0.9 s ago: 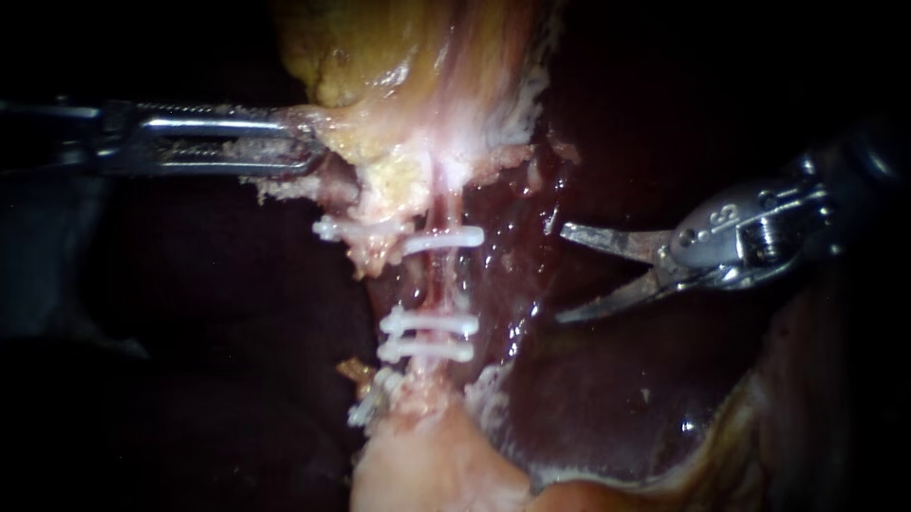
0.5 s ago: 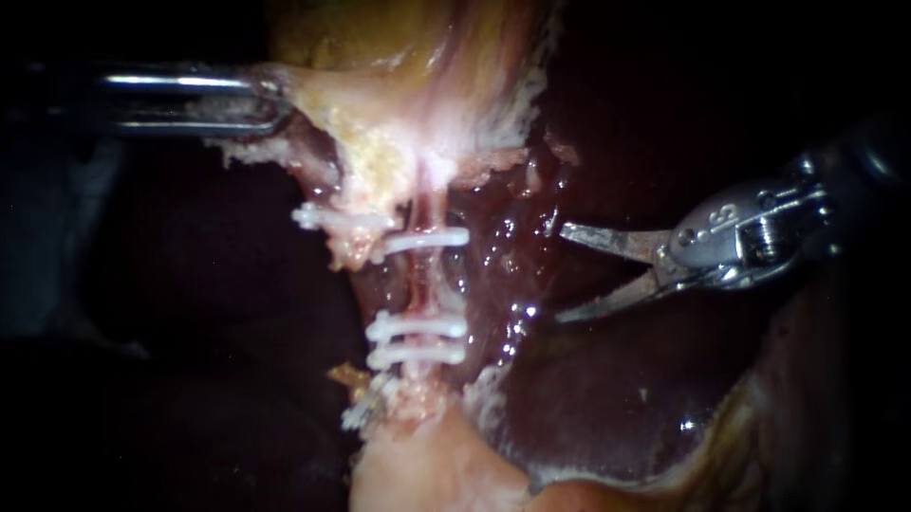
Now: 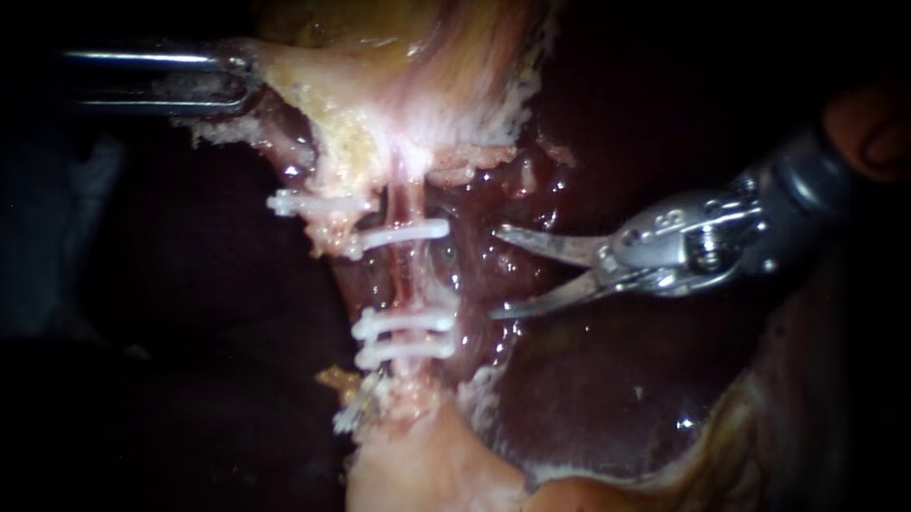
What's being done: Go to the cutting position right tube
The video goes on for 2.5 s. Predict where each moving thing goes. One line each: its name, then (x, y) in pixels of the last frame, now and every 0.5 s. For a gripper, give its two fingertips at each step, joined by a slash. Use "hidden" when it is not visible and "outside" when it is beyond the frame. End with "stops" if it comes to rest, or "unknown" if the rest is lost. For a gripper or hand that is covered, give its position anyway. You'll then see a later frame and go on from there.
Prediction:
pink tube with white clips: (407, 274) (407, 274) (403, 277) (377, 279) (379, 298) (390, 309)
right gripper: (497, 230)/(490, 316) (410, 252)/(384, 326) (350, 267)/(354, 340) (295, 260)/(295, 329) (284, 292)/(288, 367) (288, 304)/(296, 385)

